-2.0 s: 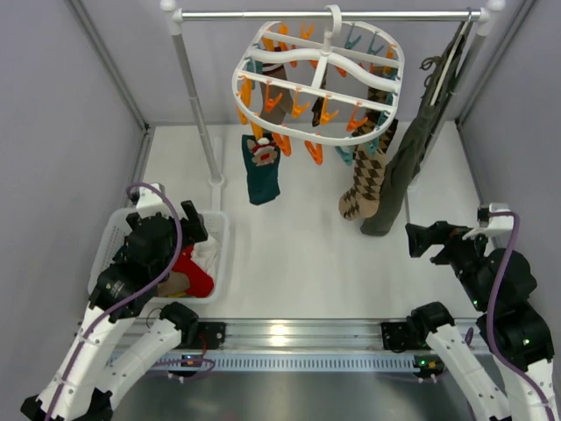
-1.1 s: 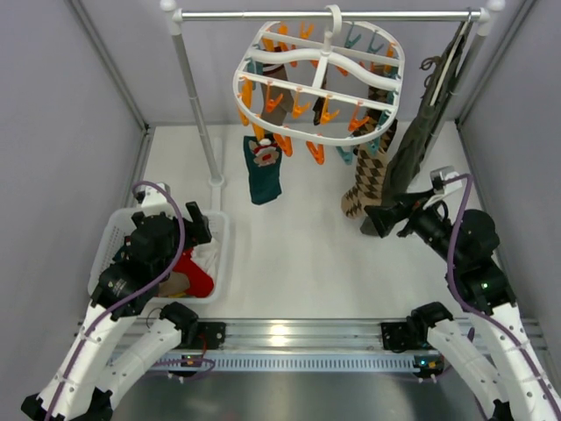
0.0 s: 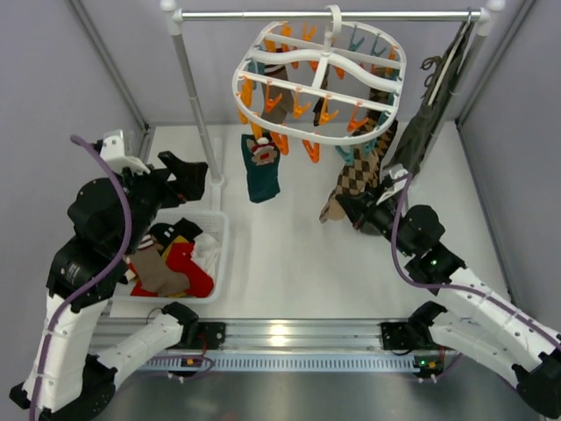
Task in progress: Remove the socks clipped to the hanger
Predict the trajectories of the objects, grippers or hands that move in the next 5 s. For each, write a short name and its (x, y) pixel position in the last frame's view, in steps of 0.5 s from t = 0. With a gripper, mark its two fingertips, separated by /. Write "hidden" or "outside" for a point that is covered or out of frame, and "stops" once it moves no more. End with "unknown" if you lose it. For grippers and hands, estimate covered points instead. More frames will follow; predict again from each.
tan argyle sock: (351, 185) (312, 192) (284, 191) (283, 191) (286, 191) hidden hidden (282, 207) (288, 221) (263, 227) (200, 230)
green reindeer sock: (261, 168) (242, 148) (239, 117) (239, 112) (231, 121) (237, 120) (239, 116) (240, 116) (238, 115) (233, 125) (238, 130)
brown sock with striped cuff: (276, 89) (289, 79) (330, 76) (334, 79) (312, 71) (321, 74) (326, 75) (325, 75) (327, 76) (315, 81) (304, 82)
dark brown argyle sock: (380, 102) (388, 116) (389, 143) (387, 151) (392, 139) (389, 142) (387, 149) (387, 148) (386, 151) (387, 149) (389, 142)
left gripper: (207, 166)/(164, 153) (236, 156)/(200, 133) (268, 154)/(229, 134) (290, 134)/(222, 125) (301, 132)/(239, 128) (310, 138)/(248, 133) (305, 133)/(250, 131) (296, 127)/(256, 126) (279, 140)/(236, 139) (226, 172)/(169, 171) (163, 184)/(138, 186)
right gripper: (352, 216)/(337, 196) (305, 215)/(300, 207) (284, 212)/(279, 206) (282, 210)/(278, 204) (282, 211)/(278, 204) (281, 211)/(277, 205) (281, 212)/(276, 206) (283, 219)/(279, 213) (286, 232)/(282, 226) (260, 232)/(256, 226) (198, 228)/(192, 217)

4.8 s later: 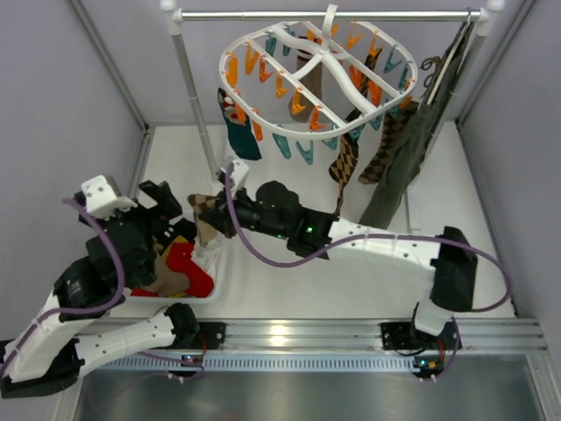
white clip hanger: (317, 83) (318, 83) (317, 84) (318, 84) (319, 84) (318, 84) (318, 84) (321, 84) (327, 84) (329, 83) (333, 82)
tan argyle sock: (204, 217) (190, 257) (192, 263) stops
green reindeer sock: (238, 126) (236, 138) (245, 144) (246, 147) (250, 150) (254, 154) (256, 162) (277, 173) (295, 181) (303, 177) hidden
brown sock with striped cuff: (306, 81) (301, 86) (290, 86) (290, 87) (291, 88) (291, 89) (285, 91) (272, 99) (255, 117) (262, 110) (263, 113)
dark brown argyle sock: (387, 145) (392, 136) (392, 130) (392, 125) (393, 123) (393, 123) (393, 123) (385, 109) (366, 96) (372, 94) (367, 85)
left gripper: (167, 183)/(142, 184) (154, 185)/(128, 188) (185, 194)/(156, 195) (230, 183)/(211, 172) (256, 178)/(243, 162) (261, 176)/(253, 169) (270, 185)/(265, 182) (291, 201)/(287, 198) (301, 213)/(296, 210) (314, 206)/(309, 203) (335, 202)/(330, 200)
right gripper: (204, 218)/(200, 211) (186, 250)/(177, 229) (284, 271)/(263, 248) (314, 262)/(323, 234) (326, 266)/(345, 233) (336, 264)/(355, 232) (377, 227)/(402, 202) (370, 214)/(398, 190) (363, 202)/(393, 180) (333, 185)/(360, 165) (315, 171)/(335, 152)

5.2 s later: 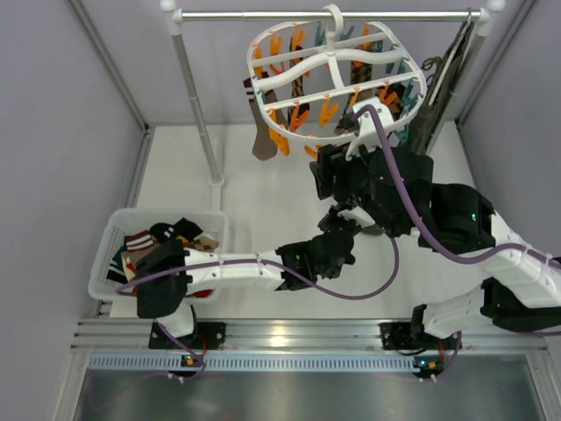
green reindeer sock: hidden hidden hidden hidden hidden hidden hidden (209, 221) hidden (154, 232) (147, 231)
brown sock with striped cuff: (262, 118) (249, 138) (262, 145) (255, 137) (257, 137) (255, 132) (259, 140) (256, 157) (263, 141) (253, 148) (260, 144)
dark brown argyle sock: (360, 79) (270, 101) (260, 112) (269, 100) (268, 101) (269, 96) (270, 104) (267, 117) (266, 112) (270, 119) (268, 111)
left gripper: (348, 202)/(343, 199) (358, 205)/(352, 203) (361, 208)/(356, 205) (361, 208)/(356, 205) (361, 210)/(356, 207) (346, 213)/(341, 211) (276, 207)/(270, 206) (203, 212)/(198, 208) (163, 211)/(152, 205) (181, 199)/(144, 182) (232, 170)/(194, 155)
right gripper: (312, 166)/(328, 146) (314, 149)/(377, 132) (322, 144)/(386, 130) (331, 136)/(390, 125) (332, 130)/(383, 121) (335, 131)/(377, 124) (332, 143)/(391, 130) (329, 161)/(398, 140) (350, 181)/(379, 169) (367, 181)/(395, 172) (374, 188)/(415, 173)

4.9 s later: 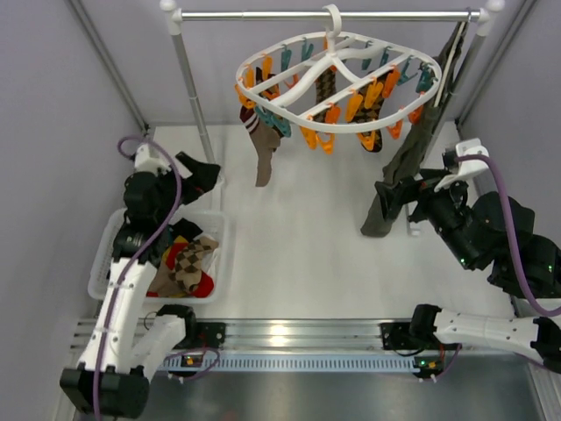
white clip hanger: (337, 84) (337, 84) (337, 84) (339, 83) (352, 77) (346, 75) stops
brown sock with striped cuff: (261, 142) (257, 146) (261, 143) (281, 159) (309, 177) (305, 179) (296, 178) (294, 176) (293, 176) (293, 177) (298, 222)
dark brown argyle sock: (268, 111) (268, 112) (268, 115) (267, 111) (269, 142) (260, 149) (254, 144) (255, 138) (257, 135) (265, 134) (261, 133)
left gripper: (220, 168)/(180, 153) (262, 175)/(238, 161) (266, 176)/(261, 170) (298, 196)/(293, 193) (325, 210)/(320, 209) (317, 215)/(312, 214) (308, 216)/(303, 215) (306, 216)/(301, 215) (305, 215)/(299, 214) (303, 215)/(298, 214) (298, 225)/(293, 223)
right gripper: (377, 184)/(419, 171) (357, 205)/(393, 179) (328, 218)/(354, 181) (307, 186)/(337, 153) (276, 174)/(307, 148) (272, 155)/(292, 134) (269, 139)/(289, 125) (264, 133)/(287, 121) (265, 126)/(285, 118) (272, 124)/(285, 118) (273, 124)/(285, 118)

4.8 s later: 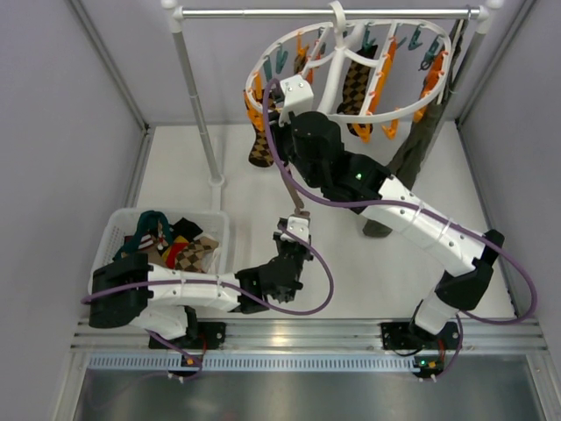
brown sock with striped cuff: (292, 178) (289, 252) (215, 228) (194, 231) (182, 233) (180, 234) stops
dark brown argyle sock: (262, 130) (260, 135) (263, 132) (265, 133) (265, 134) (262, 141) stops
left gripper: (303, 216)/(298, 215) (281, 229)/(276, 227) (212, 218)/(207, 213) (197, 220)/(192, 216) (192, 233)/(187, 229) (190, 234)/(175, 223) (194, 211)/(166, 194) (237, 176)/(210, 153) (256, 170)/(235, 149) (265, 159)/(246, 141) (259, 146)/(251, 135)
right gripper: (273, 124)/(285, 118) (271, 130)/(287, 121) (260, 159)/(293, 136) (277, 193)/(303, 164) (293, 222)/(311, 189) (295, 225)/(314, 191) (326, 220)/(348, 186) (390, 212)/(416, 179) (413, 226)/(440, 189) (403, 242)/(428, 200) (380, 245)/(404, 202)

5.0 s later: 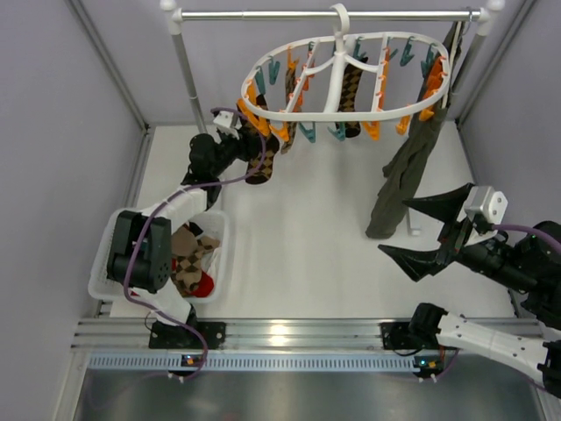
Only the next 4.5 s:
white clip hanger: (344, 81) (342, 82) (322, 84) (317, 85) (321, 84) (323, 83) (326, 81) (326, 76) (327, 72) (324, 71)
dark brown argyle sock: (260, 141) (226, 131) (190, 121) (190, 132) (206, 153) (250, 171) (273, 178) (299, 178) (325, 177) hidden
left gripper: (259, 145)/(252, 134) (223, 126)/(217, 119) (189, 121)/(183, 115) (187, 137)/(182, 132) (203, 155)/(197, 150) (256, 179)/(249, 175) (282, 191)/(276, 188) (308, 191)/(301, 189) (333, 192)/(327, 189) (335, 194)/(329, 191)
right gripper: (378, 246)/(402, 202) (377, 247)/(401, 203) (379, 247)/(403, 204) (381, 235)/(406, 196) (366, 217)/(393, 183) (313, 199)/(341, 169) (304, 189)/(333, 160) (300, 174)/(327, 146) (294, 161)/(315, 134) (276, 158)/(325, 131)

